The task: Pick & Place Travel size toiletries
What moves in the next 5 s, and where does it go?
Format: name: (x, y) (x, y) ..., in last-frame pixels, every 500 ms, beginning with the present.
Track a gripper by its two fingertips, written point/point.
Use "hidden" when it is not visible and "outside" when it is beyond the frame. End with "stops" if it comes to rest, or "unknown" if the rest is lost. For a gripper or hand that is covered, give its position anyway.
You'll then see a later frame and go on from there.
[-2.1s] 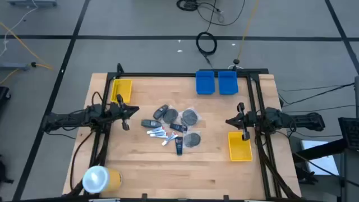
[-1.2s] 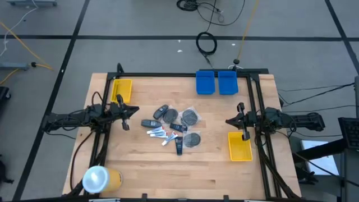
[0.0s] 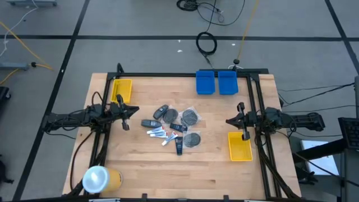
bagged round gray sponge: (190, 117) (190, 117) (190, 117) (190, 117) (189, 117) (189, 117) (187, 114) (190, 108) (197, 95) (206, 81) (206, 79)
robot's left gripper: (139, 107)/(140, 108) (139, 107)/(139, 108) (140, 109)/(141, 109) (151, 111)/(151, 112) (168, 111)/(168, 111) (175, 114)/(175, 115) (177, 115)/(177, 116) (177, 118)/(177, 119) stops
robot's right gripper: (226, 123)/(226, 123) (226, 117)/(226, 117) (214, 118)/(214, 116) (199, 124)/(199, 117) (197, 126)/(195, 119) (194, 123)/(192, 119) (192, 119)/(192, 118) (193, 111)/(193, 111) (208, 86)/(208, 86) (208, 81)/(208, 81) (207, 81)/(207, 81)

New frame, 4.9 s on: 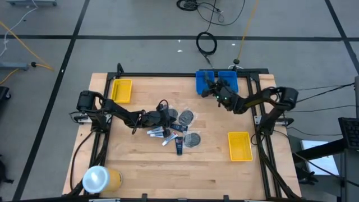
dark navy tube: (178, 127) (178, 127) (178, 127) (178, 127) (178, 127) (178, 127) (178, 127) (178, 127) (178, 128) (178, 128) (186, 127)
robot's right gripper: (207, 80)/(207, 80) (206, 82)/(206, 82) (204, 82)/(208, 81) (206, 80)/(213, 78) (212, 87)/(216, 85) (195, 112)/(195, 111) (180, 127)/(181, 119) (175, 128)/(176, 121) (176, 130)/(176, 124) (176, 131)/(176, 125) (181, 128)/(182, 125)

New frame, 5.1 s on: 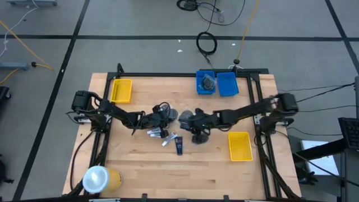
bagged round gray sponge: (200, 138) (208, 140) (199, 146) stops
dark navy tube: (188, 126) (199, 126) (191, 132) (193, 126) (194, 126) (210, 136) (225, 144) (233, 144) (239, 145) stops
robot's right gripper: (187, 129)/(187, 126) (196, 127)/(197, 124) (188, 132)/(188, 130) (190, 128)/(191, 124) (190, 129)/(193, 122) (193, 126)/(194, 123) (229, 147)/(231, 146) (239, 139)/(242, 138) (236, 141)/(241, 140) (233, 144)/(239, 142) (216, 136)/(217, 131)

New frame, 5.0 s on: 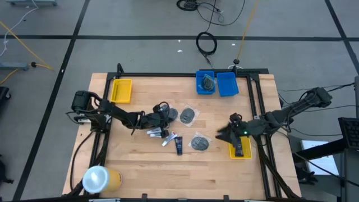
small gray bottle: (160, 112) (160, 112) (160, 111) (157, 109) (154, 106) (149, 105) (141, 104) (135, 103) stops
robot's left gripper: (173, 119)/(173, 120) (171, 116)/(172, 117) (158, 109)/(160, 111) (157, 110)/(164, 118) (159, 110)/(163, 114) (137, 93)/(144, 97) (129, 94)/(134, 96) (127, 113)/(136, 115) (127, 108)/(137, 109) (129, 104)/(138, 105) (131, 103)/(137, 104)
robot's right gripper: (216, 136)/(217, 131) (204, 123)/(206, 116) (195, 125)/(198, 119) (188, 129)/(190, 122) stops

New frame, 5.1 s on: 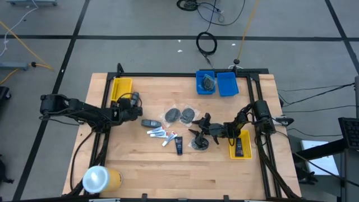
small gray bottle: (135, 101) (142, 105) (143, 106) (143, 107) (144, 107) (142, 105) (136, 99) hidden hidden hidden hidden
robot's left gripper: (131, 103)/(137, 104) (139, 107)/(144, 110) (137, 105)/(145, 108) (139, 103)/(147, 106) (143, 103)/(150, 106) (146, 102)/(152, 105) (139, 93)/(145, 95) (119, 80)/(126, 82) (116, 84)/(123, 85) (119, 89)/(125, 90) (117, 90)/(126, 91)

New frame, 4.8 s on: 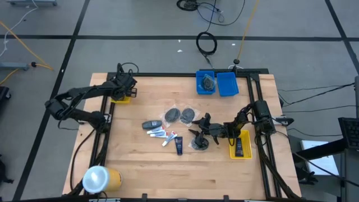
small white toothpaste tube: (169, 139) (169, 139) (169, 139) (169, 139) (169, 139) (170, 138) (174, 133) (181, 125) (207, 97) (224, 84) (227, 83)
robot's left gripper: (118, 90)/(126, 91) (117, 88)/(127, 90) (155, 91)/(159, 98) (162, 125)/(162, 132) (163, 130)/(164, 137) (165, 128)/(166, 135) (164, 125)/(166, 131) (161, 119)/(164, 125) (168, 116)/(172, 122) (171, 113)/(174, 119) (171, 113)/(174, 119)
robot's right gripper: (189, 129)/(191, 123) (189, 129)/(191, 123) (185, 134)/(184, 126) (171, 144)/(168, 136) (171, 142)/(169, 135) (172, 140)/(170, 134) (172, 137)/(171, 135) (183, 130)/(183, 128) (208, 102)/(209, 101) (226, 87)/(228, 87) (226, 86)/(228, 86)

